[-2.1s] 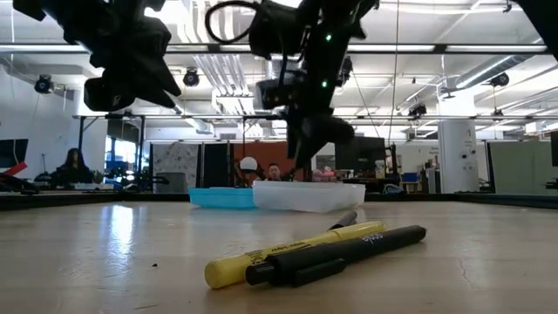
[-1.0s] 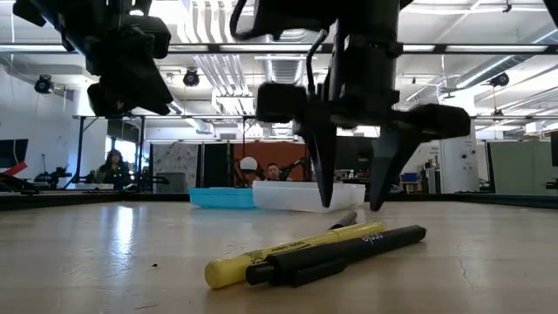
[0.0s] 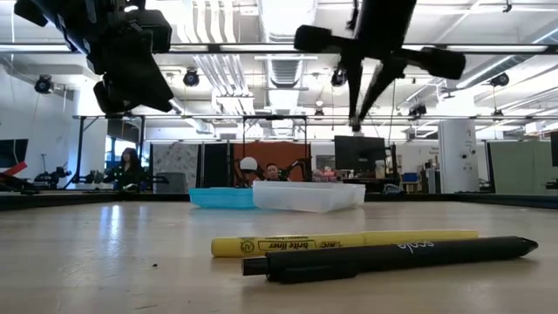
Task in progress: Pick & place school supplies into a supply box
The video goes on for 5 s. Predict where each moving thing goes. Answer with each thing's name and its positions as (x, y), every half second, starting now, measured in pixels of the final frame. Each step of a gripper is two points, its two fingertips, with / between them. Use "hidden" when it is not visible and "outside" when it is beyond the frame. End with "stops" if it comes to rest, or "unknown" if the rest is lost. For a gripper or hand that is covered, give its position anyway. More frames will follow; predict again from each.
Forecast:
gray and black marker: (357, 128) (314, 156) (305, 201) (305, 201) (305, 201) (305, 201) (305, 201) (305, 201) (305, 201) (305, 201) hidden
yellow highlighter: (344, 243) (344, 243) (344, 243) (346, 242) (348, 242) (350, 241) (346, 163) (318, 166) (312, 201) (312, 201) hidden
black click pen: (388, 258) (388, 258) (388, 258) (388, 258) (388, 258) (388, 258) (408, 260) stops
robot's left gripper: (169, 105)/(170, 97) (172, 102)/(173, 93) (172, 102)/(174, 93) (172, 102)/(174, 93) (172, 102)/(174, 93) (172, 102)/(173, 94) (171, 103)/(173, 94) (172, 103)/(174, 94) (199, 68)/(197, 54) (288, 93)/(291, 78) (398, 175)/(414, 160)
robot's right gripper: (355, 115)/(355, 116) (322, 151)/(325, 152) (314, 152)/(330, 156) (337, 123)/(342, 133) (359, 219)/(354, 219) (350, 263)/(349, 260) (324, 123)/(324, 123) (314, 150)/(325, 154) (343, 118)/(359, 123) (490, 102)/(506, 103) outside

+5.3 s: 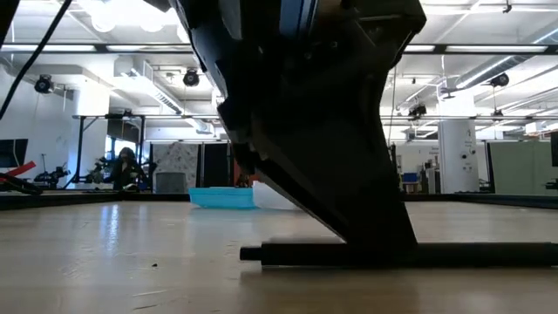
black click pen: (408, 255) (393, 245) (378, 236) (364, 227) (364, 227) (365, 226) (358, 221) (335, 209) (316, 200) stops
robot's left gripper: (373, 258)/(388, 260) (314, 236)/(316, 240) (354, 128)/(355, 128) (343, 78)/(343, 78) (345, 167)/(357, 164) (331, 235)/(341, 240) (325, 257)/(325, 258) (343, 122)/(344, 122) (307, 158)/(312, 158) (279, 115)/(288, 114) (214, 152)/(223, 149)
robot's right gripper: outside outside outside outside outside outside outside outside outside (535, 133)/(554, 138) (406, 117)/(408, 118)

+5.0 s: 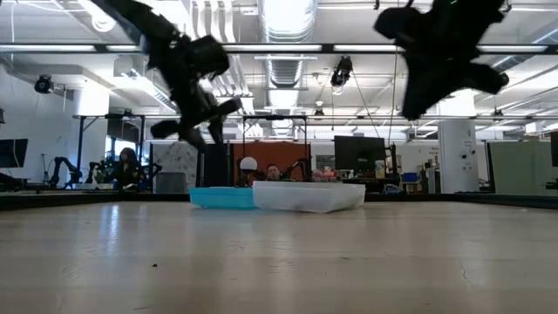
blue hinged box lid: (227, 198) (227, 198) (227, 198) (227, 198) (237, 191) (263, 171) (285, 156) (300, 163) (310, 178) (308, 178) (304, 178)
robot's left gripper: (214, 152)/(223, 149) (200, 186)/(209, 183) (212, 194)/(212, 194) (206, 202)/(206, 202) (225, 188)/(225, 188) (254, 157)/(254, 156) (289, 124)/(289, 124) (301, 143)/(301, 142) (304, 171)/(304, 171) (305, 175)/(305, 175) (299, 171)/(299, 171)
robot's right gripper: (406, 117)/(408, 118) (377, 152)/(377, 152) (374, 174)/(374, 174) (364, 191)/(364, 191) (367, 203)/(367, 203) (367, 203)/(367, 203) (361, 200)/(361, 200) (376, 197)/(376, 197) (367, 186)/(367, 186) (363, 198)/(363, 198) (372, 180)/(372, 180)

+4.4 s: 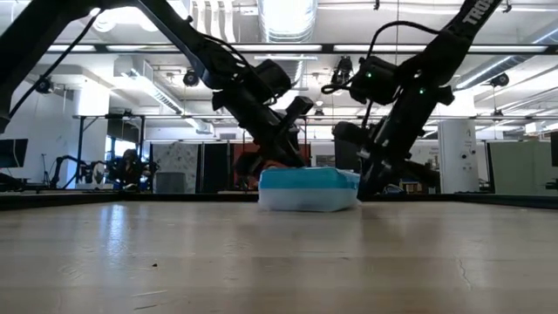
robot's left gripper: (304, 177)/(304, 177) (295, 173)/(295, 173) (270, 150)/(270, 150) (255, 189)/(255, 189) (244, 188)/(244, 188) (257, 76)/(257, 76) (203, 58)/(203, 58) (170, 53)/(170, 53) (144, 49)/(144, 49) (141, 100)/(141, 100) (145, 108)/(145, 108)
robot's right gripper: (358, 199)/(358, 199) (375, 179)/(375, 179) (364, 187)/(364, 187) (348, 190)/(348, 190) (359, 189)/(359, 189) (365, 78)/(365, 78) (412, 55)/(412, 55) (425, 61)/(425, 61) (446, 54)/(446, 54) (437, 96)/(437, 96) (431, 95)/(431, 95)

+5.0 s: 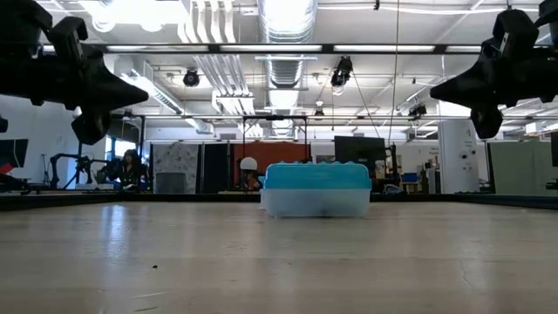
robot's left gripper: (145, 108)/(145, 108) (145, 88)/(145, 88) (145, 87)/(145, 87) stops
robot's right gripper: (431, 95)/(431, 95) (426, 99)/(426, 99) (426, 99)/(426, 99) (426, 99)/(426, 99) (426, 99)/(426, 99) (426, 99)/(426, 99) (426, 99)/(426, 99) (456, 62)/(456, 62) (444, 76)/(444, 76) stops

